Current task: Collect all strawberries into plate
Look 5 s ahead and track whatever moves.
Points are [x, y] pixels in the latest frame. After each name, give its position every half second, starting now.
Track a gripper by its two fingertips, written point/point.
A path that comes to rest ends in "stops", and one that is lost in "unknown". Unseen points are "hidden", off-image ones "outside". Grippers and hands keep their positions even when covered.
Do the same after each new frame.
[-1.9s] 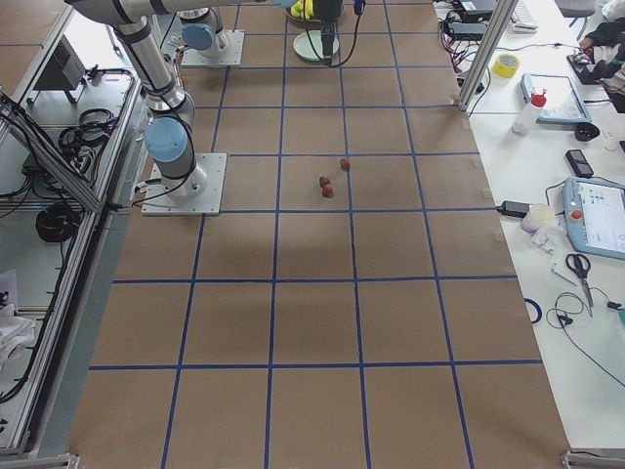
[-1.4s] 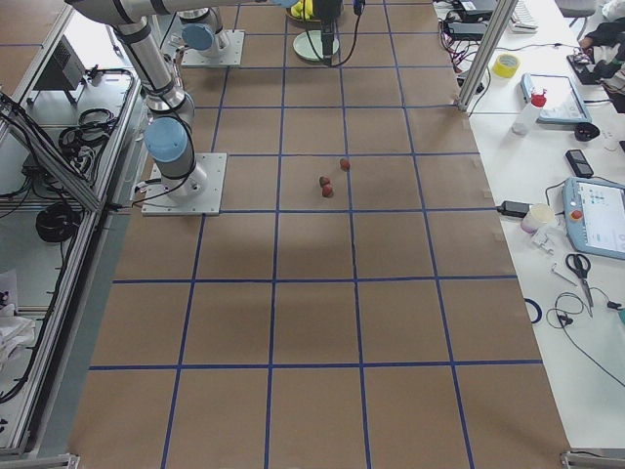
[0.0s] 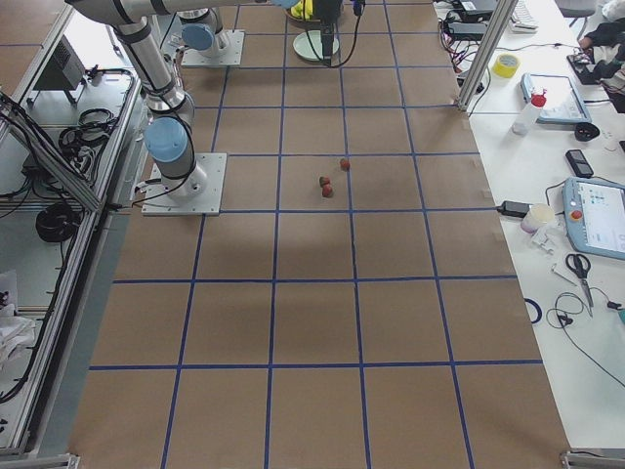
red strawberry: [345, 164] [345, 164] [345, 164] [345, 164] [345, 164] [345, 164] [345, 164] [344, 158] [342, 140] [340, 121] [337, 109]
robot's right gripper: [328, 46]/[328, 65] [326, 47]/[327, 66] [331, 64]/[332, 84] [337, 116]/[337, 135] [346, 144]/[346, 163] [342, 153]/[342, 171] [341, 159]/[341, 170] [342, 160]/[342, 169] [346, 155]/[346, 162] [340, 124]/[340, 131] [334, 99]/[334, 105]

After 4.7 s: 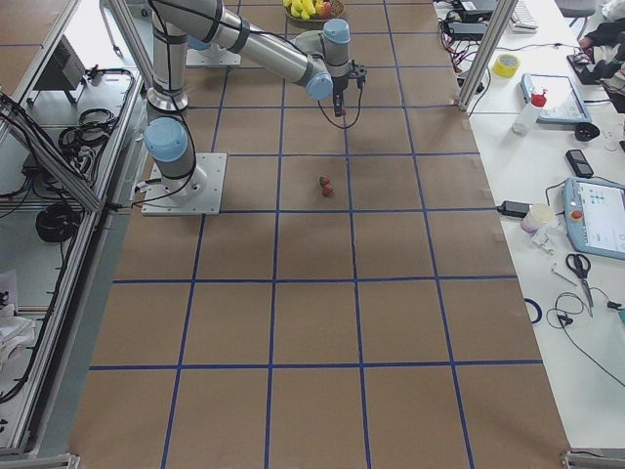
red strawberry: [339, 113] [335, 106] [332, 100] hidden hidden hidden hidden hidden hidden hidden [332, 100]
robot's right gripper: [338, 111]/[338, 117] [330, 98]/[330, 104] [329, 98]/[329, 105] [336, 93]/[337, 111] [338, 121]/[338, 139] [329, 154]/[330, 174] [325, 165]/[322, 184] [332, 163]/[325, 182] [319, 162]/[310, 180] [330, 170]/[314, 183] [331, 176]/[315, 187]

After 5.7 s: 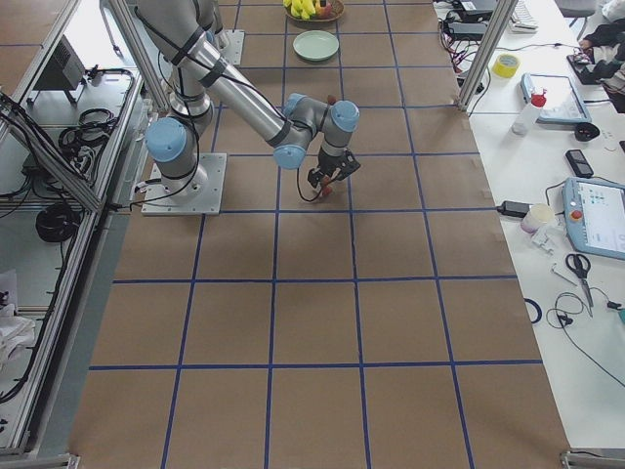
red strawberry: [324, 181] [327, 175] [330, 169] hidden hidden hidden hidden hidden [323, 88] hidden hidden
robot's right gripper: [328, 177]/[313, 187] [326, 179]/[317, 186] [328, 177]/[321, 182] [339, 145]/[334, 150] [330, 108]/[325, 113] [322, 84]/[316, 89] [323, 82]/[317, 86] [325, 84]/[314, 91] [333, 74]/[316, 85] [345, 84]/[329, 97] [345, 117]/[333, 133]

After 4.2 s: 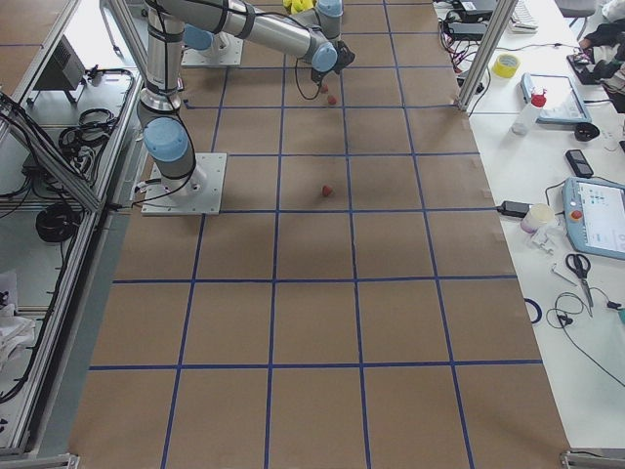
robot's right gripper: [336, 75]/[319, 86] [347, 92]/[332, 106] [344, 131]/[334, 149] [341, 161]/[335, 181] [334, 175]/[327, 194] [332, 181]/[326, 198] [330, 187]/[328, 194] [335, 175]/[332, 182] [335, 131]/[330, 137] [327, 93]/[321, 98] [324, 72]/[317, 75]

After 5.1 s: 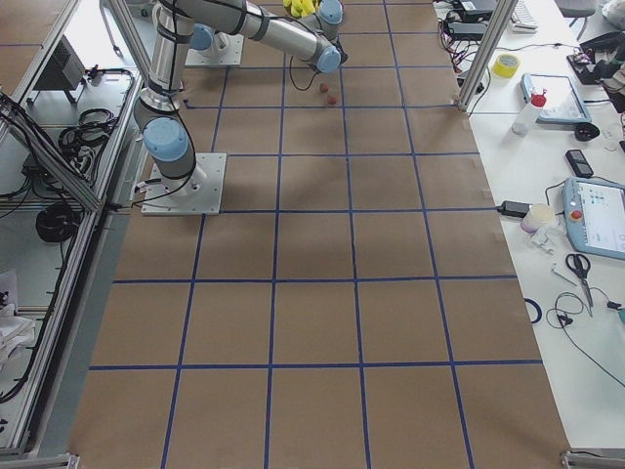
robot's left gripper: outside/[322, 6] outside/[322, 6] outside/[321, 6] outside/[320, 7] outside/[320, 11] [320, 7]/[322, 20] [312, 31]/[324, 43] [311, 53]/[322, 65] [311, 61]/[320, 75] [310, 68]/[317, 80] [313, 72]/[317, 80]
robot's right gripper: [323, 69]/[317, 73] [322, 72]/[316, 76] [322, 74]/[313, 78] [326, 63]/[308, 72] [325, 62]/[309, 73] [336, 75]/[325, 90] [335, 48]/[330, 67] [331, 37]/[329, 56] [345, 37]/[345, 55] [342, 39]/[344, 57] [339, 40]/[341, 59]

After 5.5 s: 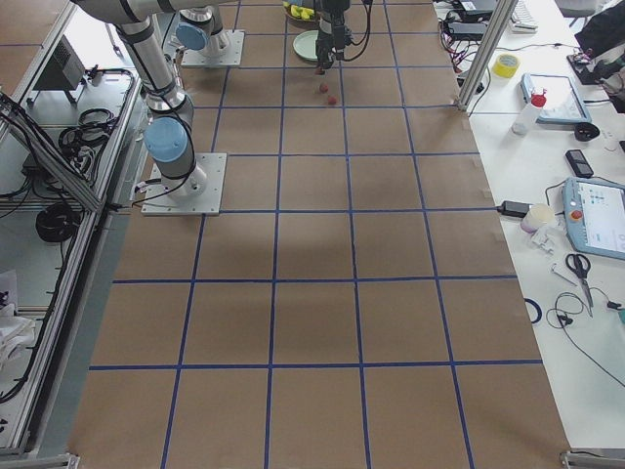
red strawberry: [319, 71] [323, 51] [320, 47] [318, 45] [318, 46] hidden hidden [318, 47] stops
robot's left gripper: [320, 68]/[322, 73] [322, 47]/[324, 52] [318, 37]/[321, 43] [314, 33]/[320, 45] [317, 38]/[326, 53] [320, 57]/[331, 69] [318, 71]/[331, 81] [316, 80]/[326, 89] [320, 86]/[324, 89] [330, 60]/[334, 64] [326, 31]/[329, 36]

